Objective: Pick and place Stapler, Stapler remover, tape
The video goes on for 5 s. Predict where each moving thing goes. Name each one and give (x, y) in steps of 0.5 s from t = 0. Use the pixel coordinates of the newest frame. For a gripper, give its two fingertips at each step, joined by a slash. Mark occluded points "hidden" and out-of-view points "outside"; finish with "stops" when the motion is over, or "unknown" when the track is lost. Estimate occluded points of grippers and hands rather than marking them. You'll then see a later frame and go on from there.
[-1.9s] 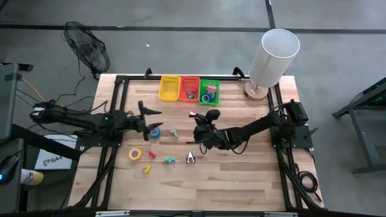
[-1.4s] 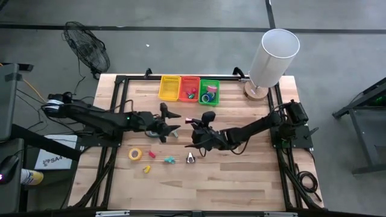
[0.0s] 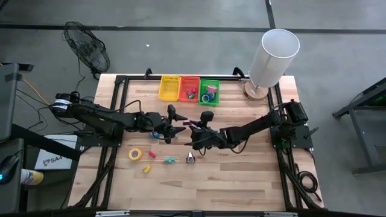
pink staple remover: (187, 123) (187, 123) (186, 122) (186, 122) (185, 119) (181, 110) (169, 90) stops
robot's left gripper: (188, 119)/(186, 127) (188, 119)/(186, 128) (187, 120)/(186, 125) (187, 120)/(186, 124) (187, 121)/(186, 124) (181, 108)/(181, 111) (168, 88)/(170, 92) (167, 87)/(169, 90) (169, 87)/(170, 91) stops
robot's right gripper: (189, 124)/(190, 122) (189, 124)/(189, 121) (188, 123)/(189, 120) (188, 123)/(189, 121) (188, 125)/(190, 119) (198, 120)/(203, 114) stops

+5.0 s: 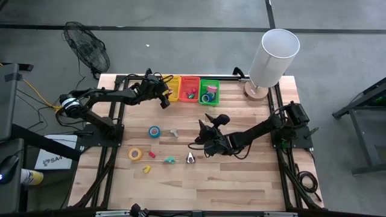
robot's left gripper: (168, 87)/(171, 93) (168, 86)/(172, 95) (173, 86)/(176, 96) (179, 97)/(180, 109) (183, 97)/(185, 110) (182, 98)/(182, 111) (178, 106)/(176, 119) stops
robot's right gripper: (200, 120)/(205, 114) (199, 121)/(204, 115) (196, 124)/(201, 118) (188, 141)/(192, 134) (187, 148)/(191, 141) (186, 156)/(190, 151) (186, 155)/(193, 151) (186, 153)/(193, 150) (186, 158)/(192, 156) (187, 162)/(193, 157) (186, 164)/(192, 160)

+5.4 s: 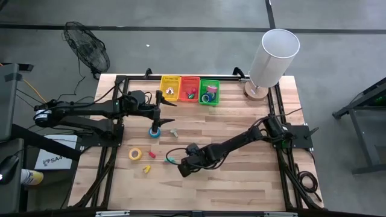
robot's right gripper: (187, 165)/(193, 162) (186, 166)/(192, 162) (186, 167)/(192, 163) (188, 169)/(193, 164) (190, 164)/(194, 159) (198, 176)/(203, 171) (198, 177)/(203, 172) (193, 180)/(201, 171) (190, 180)/(199, 171) (189, 174)/(197, 165) (194, 173)/(202, 164)

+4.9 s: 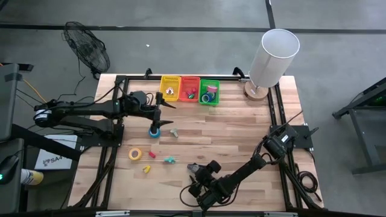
black staple remover: (193, 168) (193, 168) (192, 168) (192, 168) (191, 168) (192, 166) (191, 156) (185, 144) (179, 136) (176, 135) (176, 135)
robot's left gripper: (176, 108)/(174, 121) (176, 108)/(173, 121) (176, 108)/(173, 121) (176, 108)/(173, 121) (176, 108)/(173, 121) (176, 108)/(173, 122) (177, 109)/(174, 122) (178, 120)/(173, 133) (177, 130)/(172, 142) (178, 127)/(173, 139) (177, 129)/(174, 138)
robot's right gripper: (193, 174)/(201, 164) (196, 170)/(203, 160) (194, 168)/(199, 157) (193, 169)/(197, 159) (194, 169)/(196, 163) (195, 168)/(196, 164) (191, 155)/(193, 151) (187, 142)/(189, 139) (178, 136)/(180, 133) stops

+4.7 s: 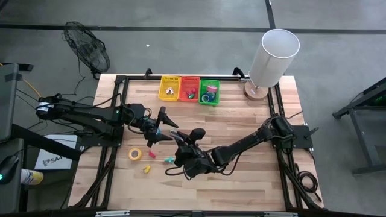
black staple remover: (176, 135) (176, 135) (176, 135) (176, 134) (178, 132) (176, 117) (173, 100) (170, 89) (168, 86) (169, 87) (170, 89)
robot's left gripper: (178, 127)/(173, 139) (177, 130)/(174, 137) (176, 131)/(175, 135) (176, 131)/(175, 135) (176, 131)/(175, 134) (175, 113)/(175, 116) (171, 98)/(172, 101) (169, 86)/(170, 89) (167, 85)/(169, 87) stops
robot's right gripper: (176, 135)/(178, 132) (176, 135)/(178, 132) (177, 134)/(179, 131) (177, 134)/(179, 131) (178, 135)/(181, 130) (188, 137)/(193, 133) (185, 133)/(190, 129) (188, 129)/(193, 124) (190, 129)/(195, 125) stops

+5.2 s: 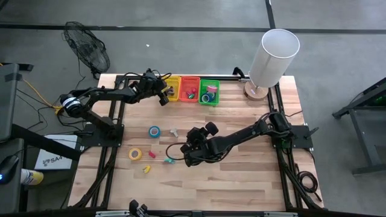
robot's left gripper: (167, 84)/(170, 90) (172, 83)/(174, 90) (169, 85)/(172, 93) (157, 100)/(159, 108) (153, 113)/(155, 120) (148, 120)/(149, 127) (150, 122)/(152, 129) (152, 125)/(153, 132) (155, 125)/(155, 132) (156, 127)/(156, 134) (157, 128)/(157, 132)
robot's right gripper: (190, 131)/(195, 127) (204, 126)/(208, 122) (211, 120)/(216, 117) (213, 124)/(218, 119) (215, 130)/(218, 125) stops

